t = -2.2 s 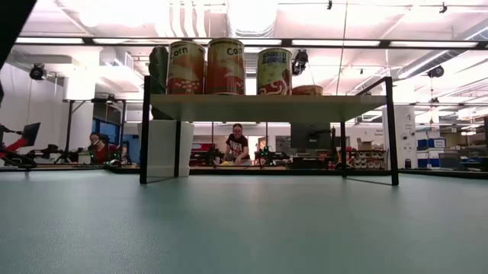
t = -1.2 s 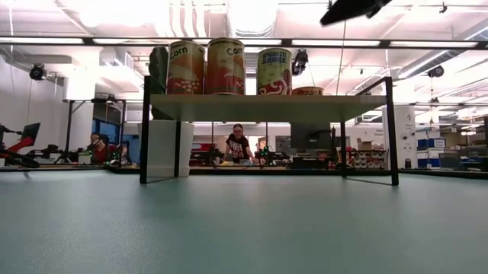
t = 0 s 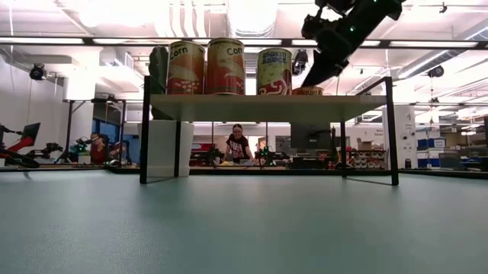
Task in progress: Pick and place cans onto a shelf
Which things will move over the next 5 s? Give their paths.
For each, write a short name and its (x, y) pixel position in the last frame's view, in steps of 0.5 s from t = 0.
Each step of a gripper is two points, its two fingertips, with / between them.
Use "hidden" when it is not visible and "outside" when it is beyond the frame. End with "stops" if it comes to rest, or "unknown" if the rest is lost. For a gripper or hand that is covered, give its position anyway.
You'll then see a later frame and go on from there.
short orange can: (307, 95) (313, 95) (323, 92) (330, 88) stops
robot's left gripper: outside outside outside outside outside outside outside (101, 4)/(101, 4) (107, 25)/(107, 25) (108, 32)/(108, 32) (108, 33)/(108, 33)
robot's right gripper: (301, 88)/(301, 88) (311, 97)/(311, 97) (325, 90)/(325, 90) (322, 81)/(322, 81) (318, 41)/(318, 41) (340, 19)/(340, 19) (367, 1)/(367, 1) (387, 9)/(387, 9) (407, 16)/(407, 16) (398, 29)/(398, 29) (401, 67)/(401, 67)

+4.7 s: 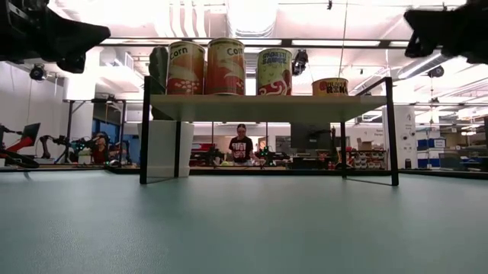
robot's right gripper: (399, 26)/(399, 26) (402, 73)/(402, 73) stops

